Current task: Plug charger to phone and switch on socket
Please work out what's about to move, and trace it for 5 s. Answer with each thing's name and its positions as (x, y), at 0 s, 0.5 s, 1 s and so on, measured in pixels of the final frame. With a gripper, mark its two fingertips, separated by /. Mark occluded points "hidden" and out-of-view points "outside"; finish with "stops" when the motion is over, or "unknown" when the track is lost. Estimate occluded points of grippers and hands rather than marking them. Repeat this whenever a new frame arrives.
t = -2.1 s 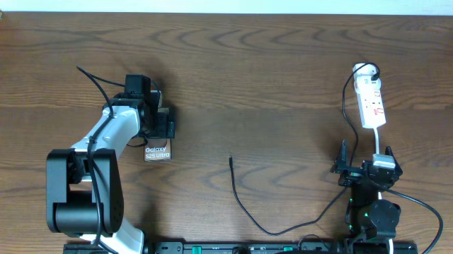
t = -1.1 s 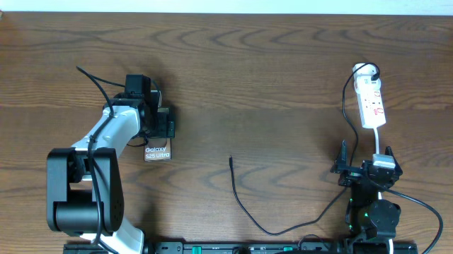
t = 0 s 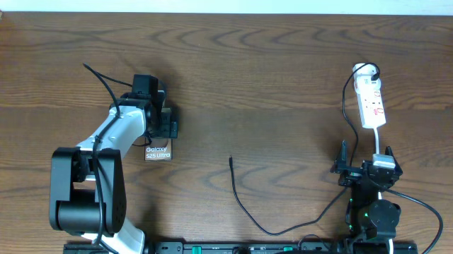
robot's left gripper: (144, 129)/(173, 130) (143, 129)/(174, 130) (143, 129)/(173, 130) (142, 128)/(173, 129) (137, 128)/(169, 127) (134, 131)/(165, 128) (135, 135)/(166, 132) stops

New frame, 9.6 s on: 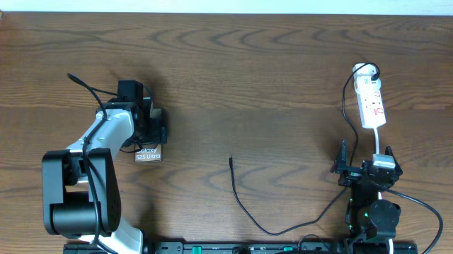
Galaxy S25 Ultra phone: (148, 130) (148, 130) (148, 130) (148, 130) (148, 120) (149, 122) (150, 126) (151, 133) (151, 132) stops
robot's left gripper: (138, 139)/(163, 138) (139, 139)/(163, 138) (139, 139)/(163, 138) (139, 138)/(163, 137) (138, 127)/(163, 125) (138, 128)/(163, 126) (141, 139)/(165, 138) (142, 142)/(166, 140) (140, 140)/(170, 138) (139, 136)/(170, 133) (137, 134)/(168, 132)

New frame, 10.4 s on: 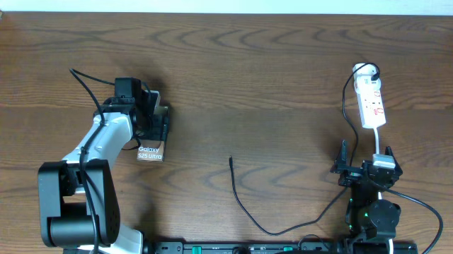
Galaxy S25 Ultra phone: (151, 127) (151, 131) (151, 132) (151, 132) (152, 133) (152, 134) (152, 134) (151, 136) stops
robot's left gripper: (143, 127)/(166, 130) (143, 131)/(166, 134) (143, 132)/(166, 134) (143, 133)/(166, 134) (143, 134)/(167, 134) (144, 136)/(167, 135) (141, 136)/(170, 135) (141, 139)/(170, 138) (137, 142)/(167, 139) stops

